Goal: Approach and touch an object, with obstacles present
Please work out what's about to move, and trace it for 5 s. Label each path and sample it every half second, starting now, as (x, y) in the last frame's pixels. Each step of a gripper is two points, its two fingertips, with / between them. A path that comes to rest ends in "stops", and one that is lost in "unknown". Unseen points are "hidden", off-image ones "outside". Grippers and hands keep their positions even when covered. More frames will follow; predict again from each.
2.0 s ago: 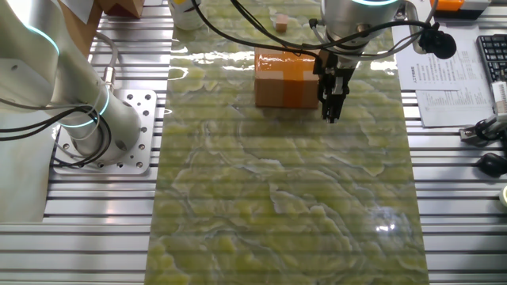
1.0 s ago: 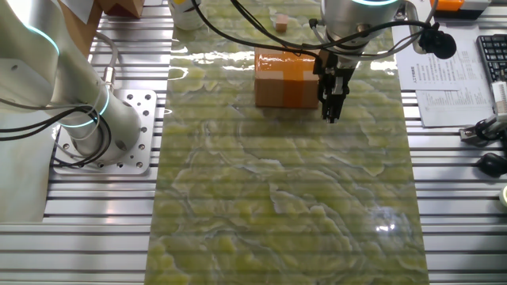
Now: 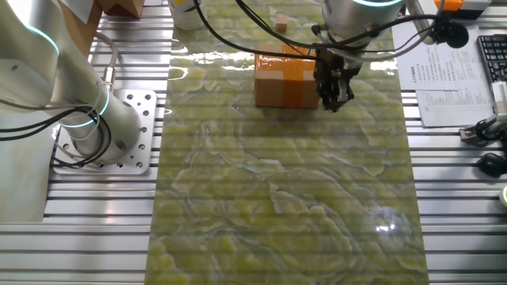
gripper: (319, 92)/(325, 109) (293, 110)/(293, 111) (326, 112)/(326, 112) (340, 122)/(340, 122) (355, 121)/(355, 121) (360, 121)/(360, 121) (362, 121)/(362, 121) (374, 112)/(374, 112) (367, 94)/(367, 94) (364, 78)/(364, 78) (364, 79)/(364, 79)

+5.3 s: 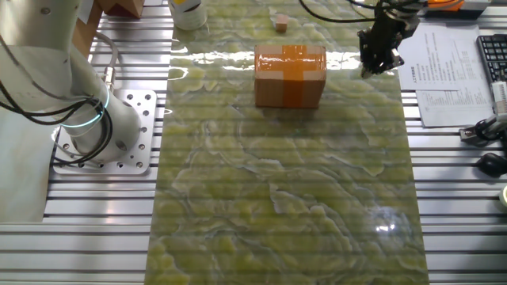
gripper: (364, 79)/(364, 79) (363, 71)/(363, 71) (357, 50)/(357, 50) (345, 36)/(345, 36) (341, 31)/(341, 31) (338, 32)/(338, 32) (326, 32)/(326, 32) (308, 32)/(308, 32) (292, 37)/(292, 37) (280, 37)/(280, 37) (277, 35)/(277, 35)

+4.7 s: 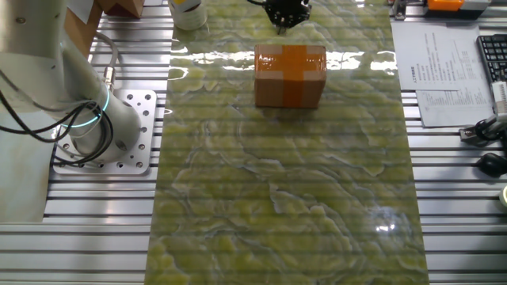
gripper: (279, 37)/(279, 37) (277, 35)/(277, 35) (277, 32)/(277, 32) (277, 31)/(277, 31) (278, 29)/(278, 29) (278, 27)/(278, 27) (281, 32)/(281, 32) (293, 28)/(293, 28) (317, 17)/(317, 17) (332, 15)/(332, 15) (341, 20)/(341, 20)

